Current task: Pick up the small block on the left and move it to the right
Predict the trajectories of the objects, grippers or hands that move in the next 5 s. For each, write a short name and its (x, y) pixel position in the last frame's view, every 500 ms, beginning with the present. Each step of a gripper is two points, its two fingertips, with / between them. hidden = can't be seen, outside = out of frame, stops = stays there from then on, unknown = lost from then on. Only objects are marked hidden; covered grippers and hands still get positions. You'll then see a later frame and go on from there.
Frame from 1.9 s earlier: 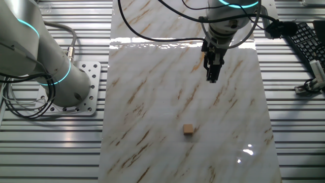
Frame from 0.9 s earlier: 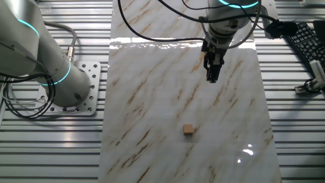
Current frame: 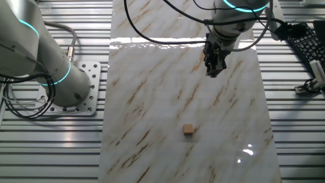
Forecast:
gripper: (207, 59)/(209, 75) (207, 66)/(207, 69) (207, 68)/(207, 68) (205, 72)/(205, 72) (203, 81)/(203, 81) (196, 94)/(196, 94) (195, 97)/(195, 97) stops

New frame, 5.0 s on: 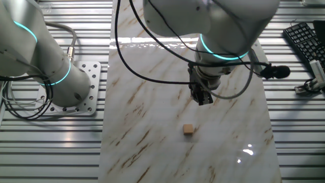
gripper: (194, 97)/(194, 97) (195, 97)/(195, 97) (195, 97)/(195, 97) (194, 97)/(194, 97) (195, 97)/(195, 97) (195, 102)/(195, 102) (193, 113)/(193, 113) (194, 118)/(194, 118) (191, 123)/(191, 123) (192, 124)/(192, 124) (192, 127)/(192, 127)

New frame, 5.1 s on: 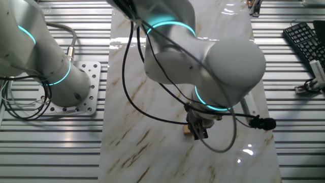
gripper: (192, 127)/(192, 127) (191, 129)/(191, 129) (191, 129)/(191, 129) (190, 127)/(191, 129) (189, 120)/(194, 136) (190, 120)/(194, 136) (190, 120)/(194, 136) (189, 120)/(193, 136) (189, 120)/(194, 136) (189, 117)/(195, 139) (188, 117)/(194, 138)

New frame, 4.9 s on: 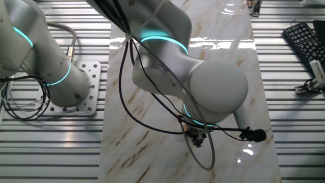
small wooden block: (188, 129) (188, 129) (188, 129) (188, 129) (188, 130) (191, 130) (195, 124) (200, 115) (205, 107) (204, 103) (203, 100)
gripper: (188, 117)/(195, 139) (189, 118)/(195, 139) (190, 120)/(194, 136) (191, 124)/(193, 132) (191, 125)/(193, 132) (194, 125)/(197, 133) (200, 122)/(202, 129) (208, 113)/(209, 120) (210, 103)/(211, 111) (207, 96)/(207, 103) (206, 91)/(205, 98)

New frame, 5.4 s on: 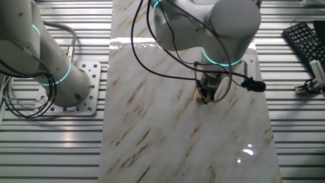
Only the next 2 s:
gripper: (205, 93)/(205, 99) (205, 93)/(205, 100) (205, 92)/(205, 100) (206, 89)/(205, 101) (206, 83)/(206, 103)

